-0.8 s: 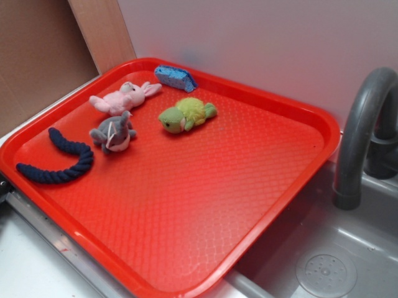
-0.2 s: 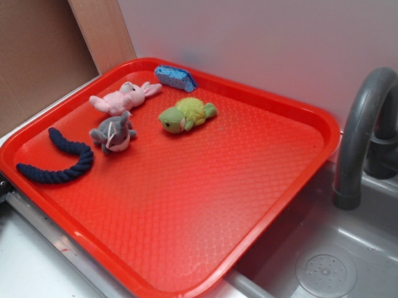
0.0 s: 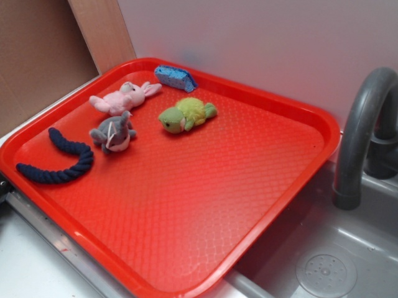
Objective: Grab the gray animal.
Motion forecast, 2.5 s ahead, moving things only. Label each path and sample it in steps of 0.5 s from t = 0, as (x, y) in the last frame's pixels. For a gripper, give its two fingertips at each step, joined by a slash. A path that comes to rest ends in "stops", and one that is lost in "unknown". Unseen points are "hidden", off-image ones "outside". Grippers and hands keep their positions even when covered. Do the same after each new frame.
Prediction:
gray plush animal: (114, 133) (114, 133) (115, 134) (119, 137) (114, 129) (97, 79)
robot's right gripper: outside outside/(14, 0) (50, 69)/(90, 47) (94, 130)/(131, 112) (104, 136)/(133, 123) (88, 75)/(117, 60)

